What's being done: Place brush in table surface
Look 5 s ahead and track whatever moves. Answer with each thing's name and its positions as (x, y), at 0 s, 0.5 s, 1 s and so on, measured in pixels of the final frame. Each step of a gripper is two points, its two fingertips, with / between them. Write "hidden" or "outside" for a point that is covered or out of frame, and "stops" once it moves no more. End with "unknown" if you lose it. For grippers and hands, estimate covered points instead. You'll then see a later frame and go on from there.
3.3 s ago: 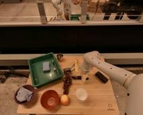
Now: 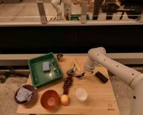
black-handled brush: (80, 74) (80, 74) (80, 74) (80, 73) (80, 70) (79, 66) (77, 66) (78, 65) (82, 69) (89, 75) (89, 78)
robot's right gripper: (85, 73)/(85, 72) (86, 73)/(86, 72) (87, 73)/(86, 73) (86, 71)/(85, 70) (84, 67)/(84, 66) (81, 64)/(80, 63) (80, 62)/(79, 61) (80, 61)/(80, 60) (80, 63)/(80, 62) (80, 65)/(80, 65) (83, 70)/(78, 63)

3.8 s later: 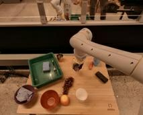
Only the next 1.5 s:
black-handled brush: (78, 65) (88, 74) (89, 77) (89, 80)
robot's right gripper: (80, 61)/(80, 61) (80, 64)/(80, 64) (81, 68)/(78, 64) (85, 73)/(78, 63)

